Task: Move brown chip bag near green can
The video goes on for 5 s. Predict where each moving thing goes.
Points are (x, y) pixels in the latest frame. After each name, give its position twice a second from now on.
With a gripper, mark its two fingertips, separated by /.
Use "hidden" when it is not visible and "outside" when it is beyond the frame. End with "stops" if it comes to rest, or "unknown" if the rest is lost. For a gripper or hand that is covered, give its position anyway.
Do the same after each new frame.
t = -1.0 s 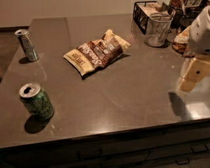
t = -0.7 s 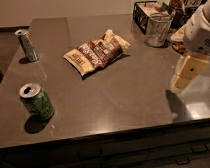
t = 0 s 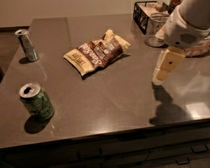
brown chip bag: (97, 52) (97, 52) (97, 52) (97, 52) (97, 52) (97, 52) (97, 52) (97, 52) (96, 53) (93, 56) (91, 61)
robot gripper: (157, 83)/(157, 35) (138, 76)/(141, 35) (124, 68)/(131, 33) (118, 61)/(127, 31) (114, 58)/(124, 31) (111, 57)/(121, 32) (109, 57)/(118, 34) (108, 57)/(116, 36) (109, 55)/(112, 45) (107, 55)/(109, 52) (106, 58)/(108, 55)

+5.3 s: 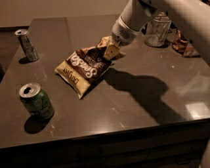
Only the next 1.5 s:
brown chip bag: (90, 65) (85, 74) (81, 80) (79, 82)
robot gripper: (105, 60)/(107, 57) (101, 67)/(103, 64) (98, 72)/(100, 69) (97, 74)/(98, 71)

